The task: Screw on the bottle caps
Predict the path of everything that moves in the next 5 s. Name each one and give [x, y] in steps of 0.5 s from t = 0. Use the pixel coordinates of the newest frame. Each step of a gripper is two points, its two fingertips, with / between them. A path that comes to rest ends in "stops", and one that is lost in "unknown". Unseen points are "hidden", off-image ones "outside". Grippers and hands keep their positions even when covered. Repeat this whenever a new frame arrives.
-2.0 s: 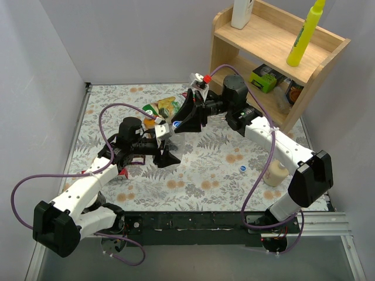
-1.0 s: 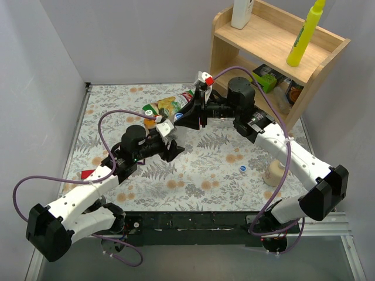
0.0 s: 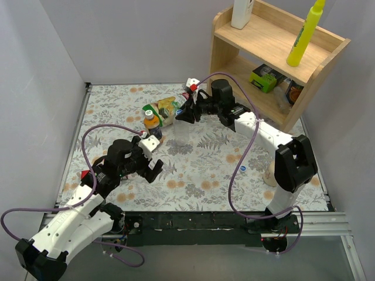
clear plastic bottle: [228, 119] [228, 119] [228, 119] [228, 119] [228, 119] [228, 119] [228, 119] [230, 121] [222, 137] [208, 167] [204, 186]
robot's left gripper: [148, 153]/[163, 169] [147, 154]/[161, 170] [147, 154]/[162, 170] [148, 155]/[162, 171] [150, 159]/[162, 177] [149, 159]/[159, 178] [149, 160]/[159, 179] [149, 160]/[159, 179] [158, 139]/[166, 160] [174, 116]/[180, 139] [158, 155]/[168, 172]
robot's right gripper: [176, 116]/[178, 110] [176, 114]/[177, 109] [176, 119]/[179, 112] [175, 123]/[180, 109] [206, 105]/[212, 87] [222, 122]/[224, 106] [228, 138]/[226, 121] [236, 132]/[236, 115] [234, 142]/[233, 131] [224, 158]/[218, 147] [217, 181]/[207, 173]

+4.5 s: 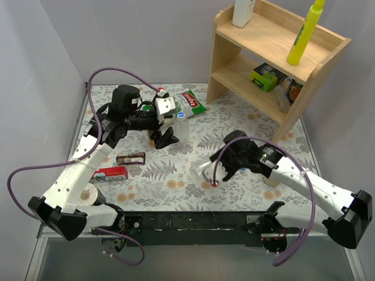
clear plastic bottle: [207, 169] [204, 187] [196, 177] [208, 174] [207, 174] [209, 171] [201, 182] [199, 157] [200, 135] [199, 133] [200, 131]
robot's left gripper: [172, 117]/[179, 140] [158, 157]/[168, 174] [175, 170]/[185, 185] [192, 159]/[203, 175] [189, 172]/[195, 189] [194, 173]/[198, 183] [191, 186]/[194, 194] [189, 164]/[193, 174] [195, 144]/[199, 153] [199, 138]/[204, 147] [202, 135]/[210, 149]
robot's right gripper: [225, 163]/[218, 152] [217, 181]/[207, 173] [220, 167]/[212, 147] [236, 157]/[240, 135] [240, 152]/[249, 131] [240, 151]/[252, 131] [238, 161]/[247, 144] [217, 129]/[225, 115] [215, 113]/[222, 105] [215, 114]/[220, 109] [214, 111]/[216, 109]

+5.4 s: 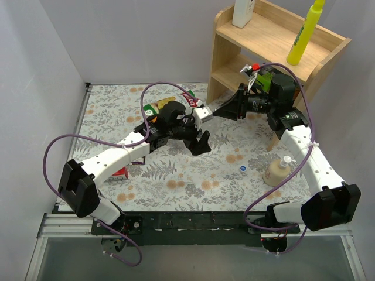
clear plastic bottle: [202, 131] [201, 130] [183, 139] [173, 139] [170, 137] [169, 136] [169, 136] [174, 156] [179, 170] stops
robot's left gripper: [204, 137]/[211, 150] [200, 140]/[206, 150] [182, 149]/[186, 161] [173, 151]/[177, 162] [171, 151]/[176, 161] [170, 151]/[175, 160] [171, 151]/[176, 160] [172, 156]/[176, 166] [183, 175]/[182, 188] stops
robot's right gripper: [214, 112]/[215, 109] [216, 113]/[221, 104] [231, 132]/[235, 118] [248, 171]/[245, 157] [243, 172]/[239, 161] [242, 174]/[239, 165] [243, 174]/[240, 166] [238, 167]/[236, 161] [206, 154]/[203, 146] [200, 164]/[196, 157] [201, 155]/[198, 148]

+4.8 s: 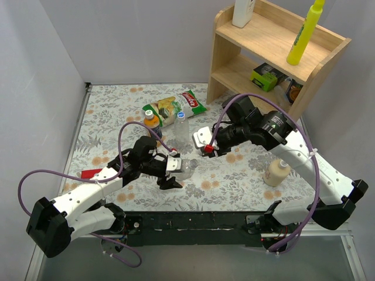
clear plastic bottle: [181, 170] [181, 169] [181, 169] [181, 168] [181, 167] [180, 165] [179, 160] [178, 157] [178, 157] [176, 159] [177, 167]
robot's left gripper: [184, 173]/[183, 186] [184, 173]/[183, 186] [185, 171]/[184, 185] [184, 171]/[183, 184] [184, 170]/[184, 183] [184, 168]/[184, 180] [180, 161]/[184, 173] [173, 157]/[177, 168] [171, 157]/[176, 168] [173, 156]/[178, 167] [177, 176]/[179, 188]
robot's right gripper: [201, 155]/[199, 147] [199, 161]/[195, 153] [198, 163]/[194, 156] [198, 163]/[194, 156] [198, 163]/[194, 156] [195, 161]/[191, 153] [189, 151]/[187, 144] [187, 151]/[187, 144] [188, 151]/[188, 145] [187, 162]/[188, 147] [204, 168]/[197, 147]

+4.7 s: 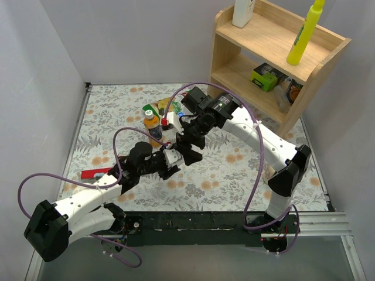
clear plastic bottle: [176, 160] [177, 170] [178, 174] [178, 174] [178, 169] [177, 157] [177, 166] [179, 168] [179, 168] [179, 163] [178, 151]
robot's left gripper: [176, 157]/[181, 169] [177, 180]/[177, 192] [179, 179]/[178, 191] [180, 178]/[179, 190] [178, 174]/[178, 186] [168, 162]/[173, 173] [172, 173]/[173, 185] [176, 176]/[175, 187] [178, 175]/[176, 187] [176, 171]/[176, 183] [165, 157]/[171, 168]
robot's right gripper: [186, 164]/[186, 146] [210, 174]/[200, 152] [199, 174]/[188, 162] [197, 174]/[189, 167] [193, 166]/[188, 160] [184, 148]/[186, 144] [202, 153]/[199, 137] [198, 167]/[190, 153] [199, 166]/[193, 157] [196, 160]/[193, 153] [188, 141]/[190, 137]

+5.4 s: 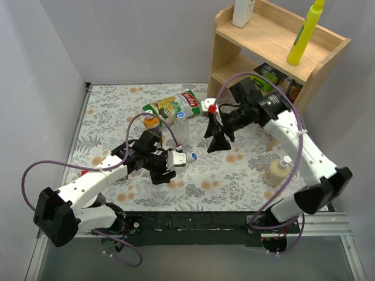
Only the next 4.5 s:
clear plastic bottle: [176, 164] [177, 166] [178, 165] [177, 154] [176, 159] [176, 166] [176, 162] [176, 154] [173, 147] [174, 145]
blue and white bottle cap: [193, 157] [194, 160] hidden hidden [193, 159] [193, 161] hidden hidden [181, 133] [183, 132]
robot's left gripper: [169, 169]/[170, 181] [171, 173]/[170, 185] [173, 171]/[172, 183] [165, 157]/[169, 168] [167, 162]/[169, 174] [171, 171]/[169, 184] [171, 172]/[170, 184] [165, 156]/[169, 168] [167, 151]/[172, 162] [177, 155]/[178, 167]
robot's right gripper: [206, 151]/[204, 138] [199, 166]/[191, 152] [196, 164]/[192, 157] [189, 146]/[189, 141] [201, 142]/[199, 127] [200, 170]/[192, 156] [194, 168]/[189, 161] [189, 144]/[188, 141] [194, 134]/[195, 120] [185, 136]/[181, 121]

